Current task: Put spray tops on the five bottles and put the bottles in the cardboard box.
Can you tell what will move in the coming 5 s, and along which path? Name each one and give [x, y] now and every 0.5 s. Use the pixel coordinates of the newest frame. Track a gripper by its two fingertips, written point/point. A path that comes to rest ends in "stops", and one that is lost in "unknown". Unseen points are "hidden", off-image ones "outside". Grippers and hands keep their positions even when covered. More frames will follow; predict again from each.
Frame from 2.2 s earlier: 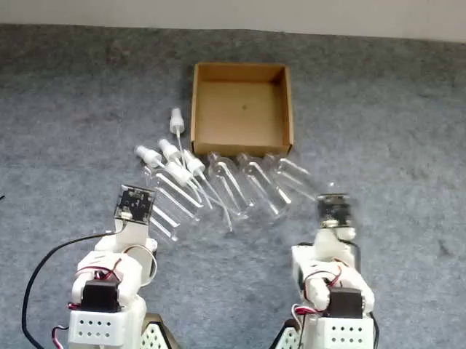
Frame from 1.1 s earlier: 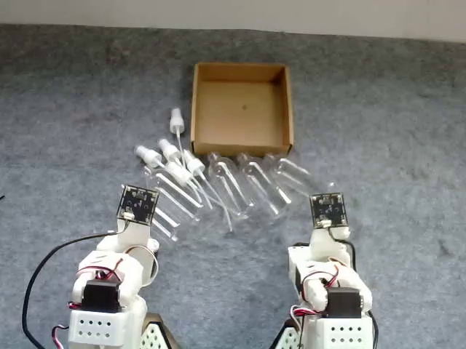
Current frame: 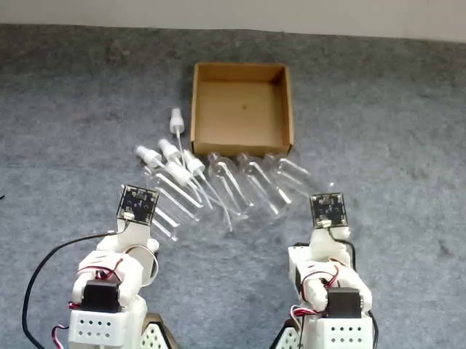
left gripper: [139, 226]/[146, 228] [139, 226]/[146, 228] [139, 226]/[146, 228] [139, 226]/[146, 228] [139, 226]/[146, 228] [129, 225]/[135, 226] [111, 223]/[118, 224] [105, 223]/[112, 224] stops
right gripper: [320, 233]/[327, 233] [320, 233]/[327, 233] [320, 233]/[327, 233] [320, 233]/[327, 233] [320, 232]/[327, 231] [317, 224]/[327, 222] [313, 211]/[326, 208] [299, 185]/[321, 174] [289, 180]/[314, 165] [286, 187]/[311, 170] [284, 190]/[308, 173]

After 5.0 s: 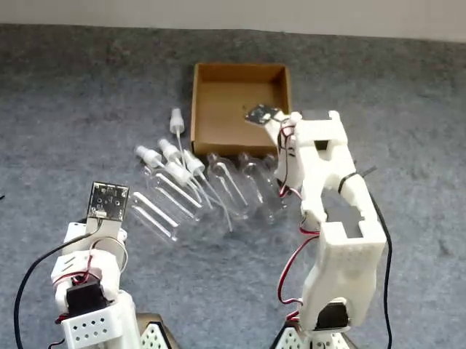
clear plastic bottle: [297, 180] [313, 180] [319, 188] [319, 194] stops
white spray top with tube: [159, 165] [159, 165] [159, 165] [159, 165] [159, 165] [159, 165] [159, 167] [159, 167] [137, 119] hidden hidden
left gripper: [105, 223]/[112, 224] [105, 223]/[112, 224] [103, 209]/[111, 211] [112, 157]/[128, 159] [122, 149]/[143, 151] [126, 152]/[146, 149] [134, 154]/[153, 148] [140, 155]/[155, 150] [121, 102]/[134, 99] [66, 86]/[79, 87] [60, 140]/[73, 145]
right gripper: [284, 190]/[308, 173] [298, 191]/[324, 175] [305, 202]/[331, 188] [304, 207]/[331, 193] stops

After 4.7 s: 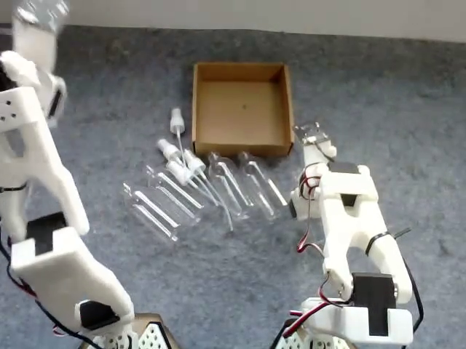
clear plastic bottle: [319, 198] [319, 198] [317, 202] [316, 203] [303, 175] [228, 184] [193, 202] [186, 207] stops
white spray top with tube: hidden hidden hidden hidden hidden [98, 124] [97, 126] [100, 132] [103, 133] stops
left gripper: [38, 98]/[51, 102] [74, 168]/[87, 173] [80, 193]/[93, 199] [78, 197]/[91, 203] [38, 140]/[52, 142] [74, 107]/[100, 103] [76, 107]/[103, 100] [77, 116]/[104, 108] [79, 118]/[106, 110] stops
right gripper: [303, 210]/[331, 196] [303, 210]/[331, 196] [301, 215]/[329, 202] [301, 216]/[329, 203] [290, 188]/[320, 177] [218, 198]/[245, 177] [177, 212]/[206, 188] [167, 217]/[198, 192] stops

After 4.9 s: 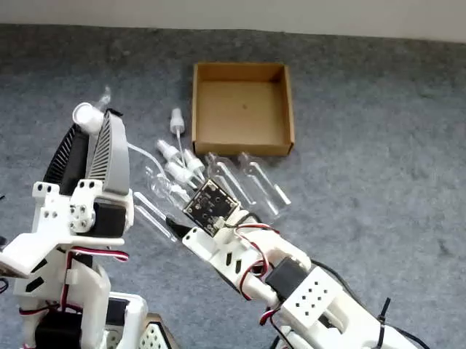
clear plastic bottle: [185, 208] [185, 207] [186, 206] [190, 204] [194, 201] [210, 195] [213, 191] [210, 189] [209, 189] [209, 189] [208, 180]
white spray top with tube: [106, 132] [102, 133] [98, 133] [125, 141] [160, 151] [181, 167] [189, 165] [189, 160] [193, 161] [194, 161] [197, 149]
left gripper: [82, 119]/[110, 110] [77, 120]/[105, 110] [72, 121]/[101, 110] [103, 128]/[130, 121] [143, 137]/[167, 135] [163, 151]/[188, 151] [155, 152]/[185, 150] [130, 134]/[163, 130] [137, 124]/[168, 121] [125, 134]/[157, 129] [123, 151]/[158, 150]
right gripper: [166, 218]/[197, 193] [167, 217]/[197, 193] [167, 217]/[198, 192] [169, 215]/[200, 190] [171, 213]/[203, 188] [188, 207]/[220, 182] [190, 201]/[223, 178] [186, 199]/[220, 176] [186, 199]/[220, 176] [186, 199]/[220, 176] [186, 187]/[222, 168]

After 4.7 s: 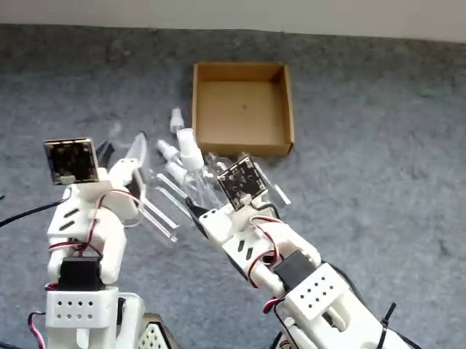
clear plastic bottle: [208, 189] [208, 174] [208, 158] [205, 156] [202, 162] [201, 167] [206, 149] [218, 77] [214, 67] [212, 63] [211, 75]
white spray top with tube: [194, 161] [199, 141] [204, 120] [204, 117] [201, 125] [201, 132] [208, 114] [224, 44] [217, 39] [212, 39] [212, 51]
left gripper: [109, 140]/[143, 133] [132, 157]/[169, 162] [155, 174]/[195, 191] [165, 180]/[205, 204] [167, 179]/[205, 206] [168, 178]/[205, 207] [167, 180]/[205, 204] [160, 183]/[202, 195] stops
right gripper: [186, 199]/[220, 176] [186, 179]/[224, 162] [186, 159]/[227, 149] [184, 155]/[226, 146] [180, 160]/[222, 151] [178, 164]/[221, 153] [183, 146]/[226, 136] [198, 73]/[238, 66] [198, 65]/[232, 59] [198, 63]/[227, 57] [199, 73]/[228, 68]

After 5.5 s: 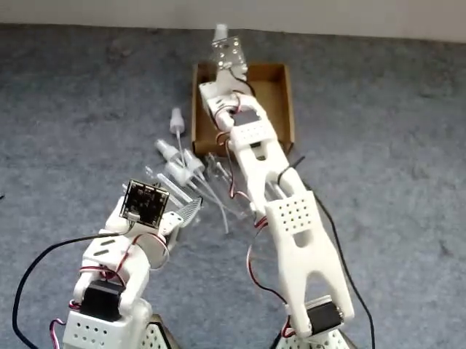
clear plastic bottle: [264, 185] [264, 185] [264, 185] [264, 185] [264, 185] [263, 185] [262, 185] [261, 186] [281, 194] [311, 207] [323, 220]
left gripper: [160, 184]/[202, 197] [160, 184]/[202, 197] [157, 185]/[198, 197] [151, 187]/[193, 197] [145, 189]/[187, 198] [131, 195]/[173, 201] [116, 202]/[156, 205] [106, 206]/[146, 207] stops
right gripper: [199, 79]/[234, 70] [199, 70]/[235, 63] [216, 66]/[252, 59] [245, 64]/[280, 59] [274, 62]/[308, 58] [267, 105]/[300, 96] [251, 159]/[283, 144] [244, 192]/[271, 174] [267, 198]/[294, 184] [296, 211]/[324, 200] [308, 225]/[336, 214]

